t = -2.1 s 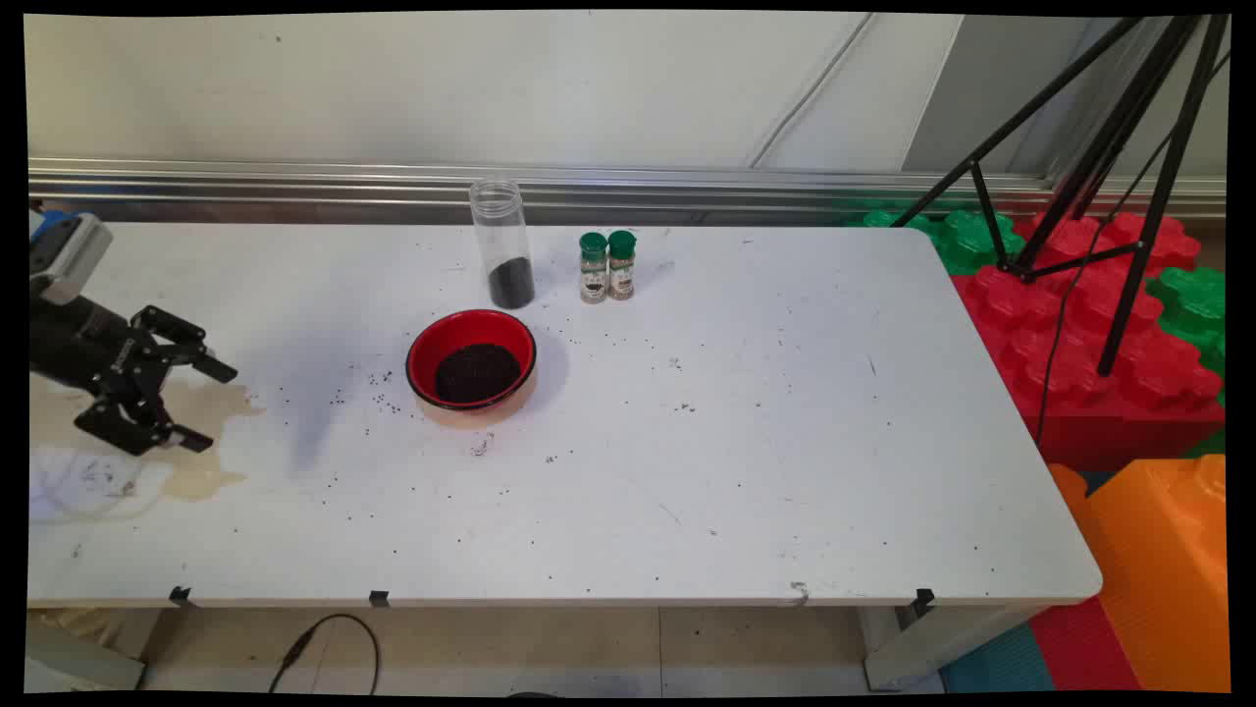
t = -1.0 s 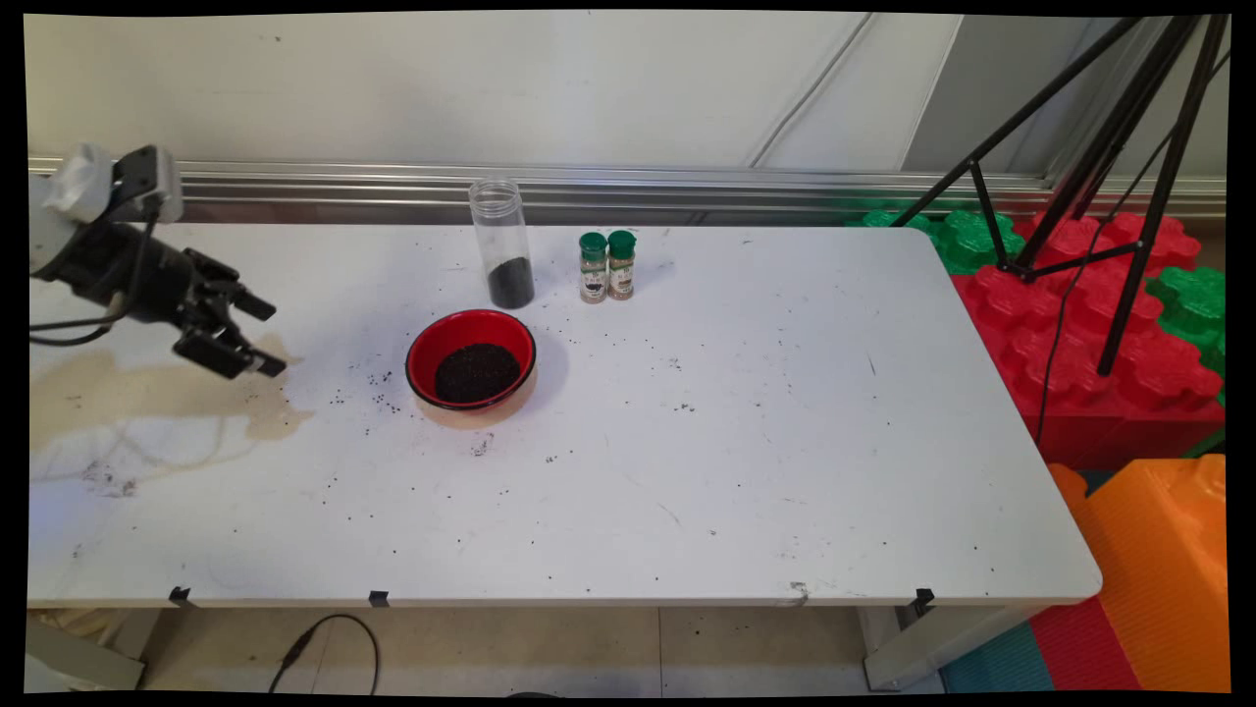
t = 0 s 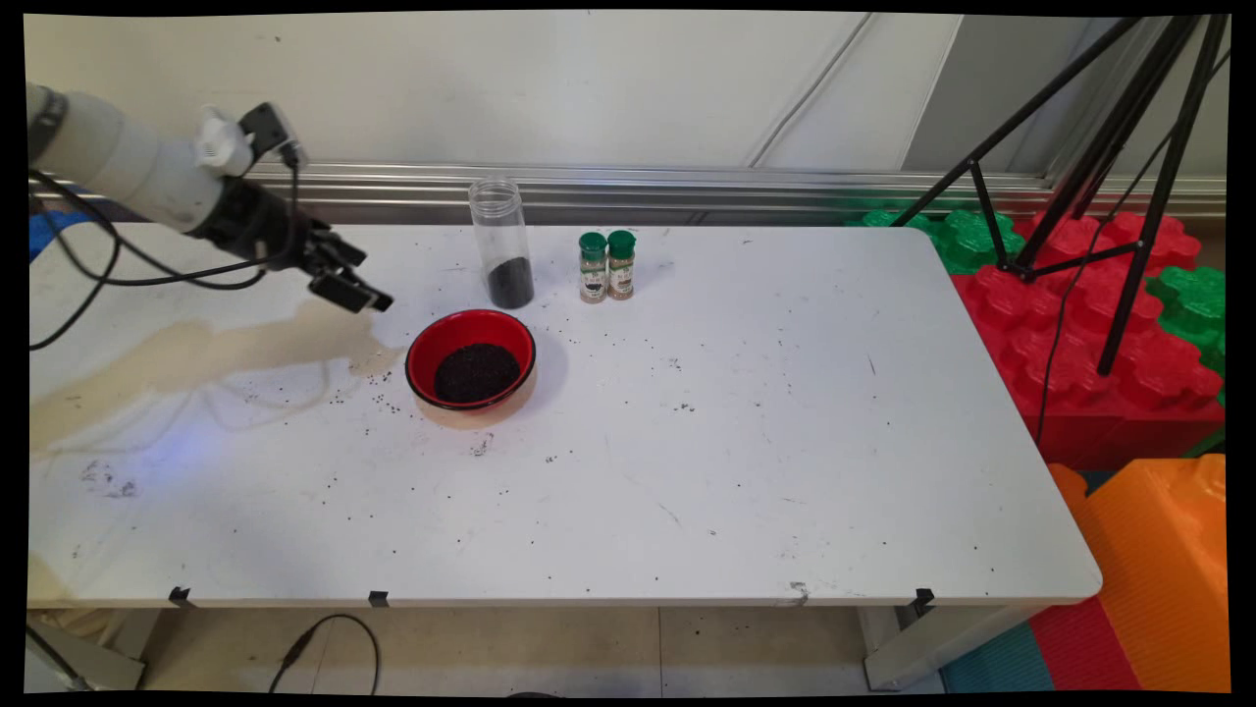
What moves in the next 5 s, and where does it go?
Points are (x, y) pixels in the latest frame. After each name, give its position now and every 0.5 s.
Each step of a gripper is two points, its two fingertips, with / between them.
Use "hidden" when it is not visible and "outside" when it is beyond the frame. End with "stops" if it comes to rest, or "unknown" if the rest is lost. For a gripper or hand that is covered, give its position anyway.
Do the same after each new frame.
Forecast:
clear jar with black seeds: (502, 243) (502, 243) (502, 243) (502, 243) (502, 243) (506, 240) (508, 224) (510, 207) (506, 204) stops
black two-finger gripper: (363, 257)/(389, 302) (412, 236)/(439, 280) (450, 228)/(474, 271) (480, 230)/(501, 271) (496, 232)/(516, 275) (513, 237)/(525, 264) (518, 220)/(531, 249) (522, 202)/(535, 235) (512, 199)/(523, 233) (500, 198)/(509, 232) (492, 197)/(498, 234)

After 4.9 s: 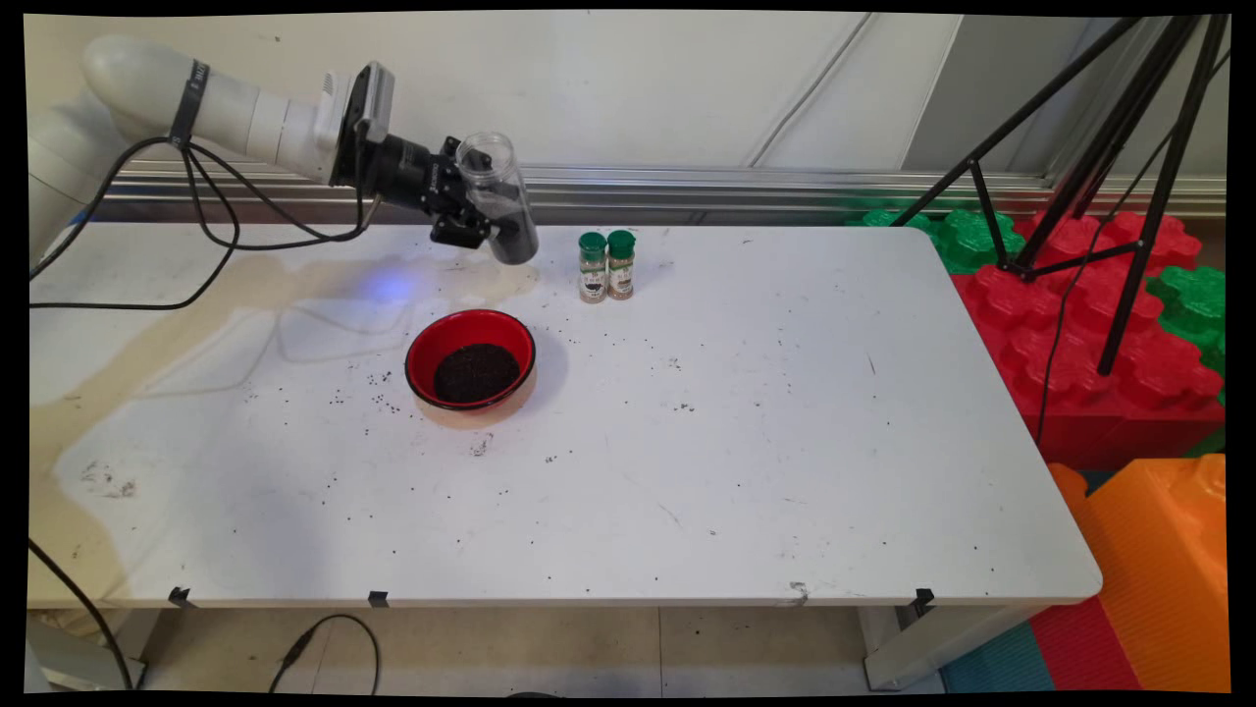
clear jar with black seeds: (499, 198) (493, 215) (492, 223) (491, 230) (490, 238) (488, 237) (487, 233) (487, 224) (484, 213) stops
black two-finger gripper: (491, 196)/(496, 232) (500, 204)/(506, 246) (507, 210)/(506, 254) (513, 216)/(506, 262) (518, 220)/(506, 267) (516, 219)/(502, 264) (518, 215)/(501, 256) (518, 208)/(502, 244) (515, 197)/(501, 228) (510, 193)/(497, 219) (507, 194)/(495, 216)

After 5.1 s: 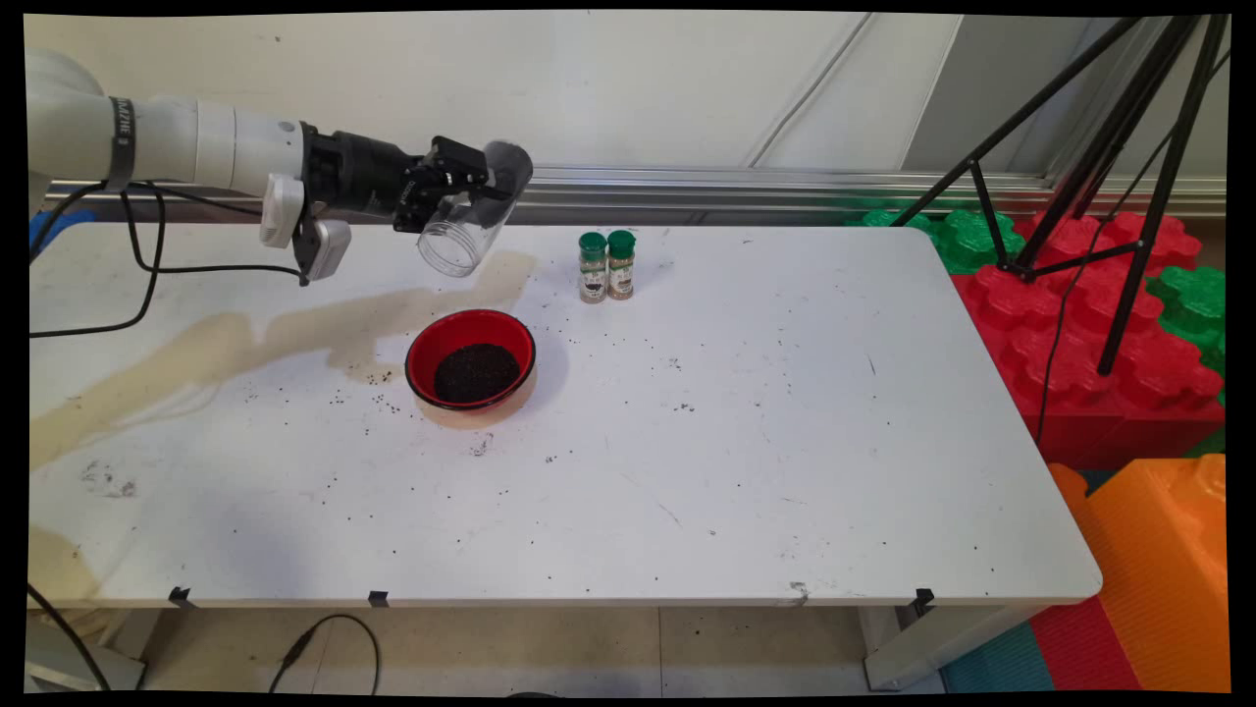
clear jar with black seeds: (475, 208) (477, 210) (480, 207) (484, 199) (485, 195) (485, 191) stops
black two-finger gripper: (506, 194)/(494, 216) (508, 198)/(496, 214) (510, 195)/(500, 209) (516, 189)/(506, 199) (518, 185)/(508, 193) (518, 183)/(510, 188) (518, 181)/(510, 184) stops

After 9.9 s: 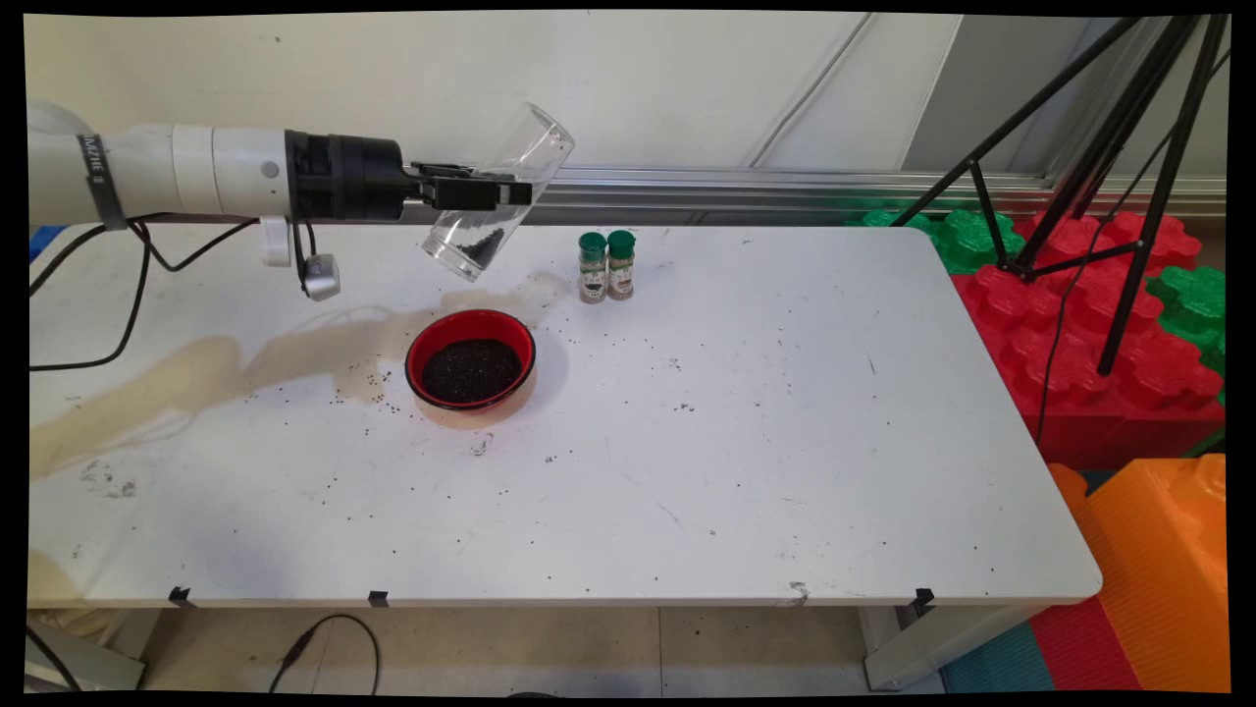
clear jar with black seeds: (499, 190) (495, 190) (492, 190) (488, 189) (482, 190) (478, 189) (474, 189) (471, 192) (469, 187) (474, 188) (482, 192)
black two-finger gripper: (530, 194)/(518, 181) (528, 191)/(517, 182) (525, 186)/(515, 184) (521, 179)/(511, 188) (516, 172)/(504, 194) (511, 167)/(498, 200) (507, 162)/(492, 206) (502, 161)/(487, 214) (501, 163)/(488, 216) (497, 168)/(492, 219) (496, 176)/(501, 225)

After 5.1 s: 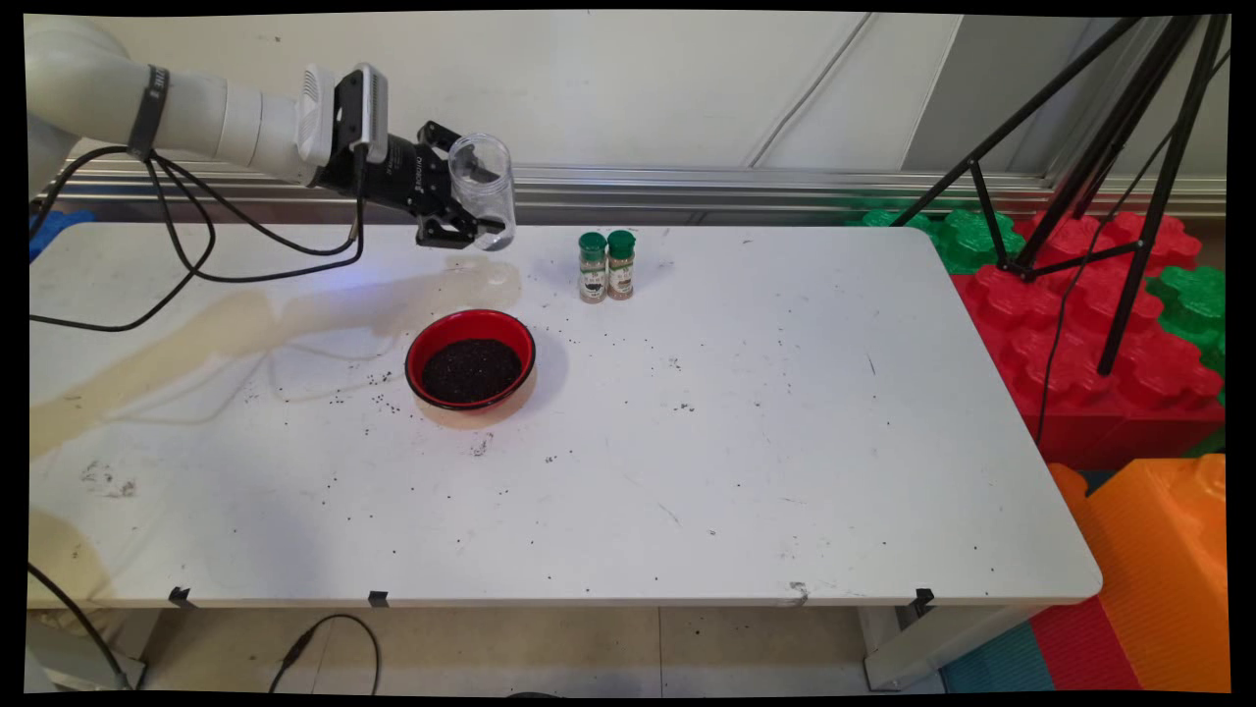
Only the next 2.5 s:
clear jar with black seeds: (483, 192) (492, 198) (497, 205) (499, 221) (501, 232) (502, 237)
black two-finger gripper: (496, 177)/(502, 226) (505, 192)/(512, 230) (508, 200)/(518, 231) (508, 215)/(518, 244) (508, 227)/(520, 254) (510, 233)/(523, 260)

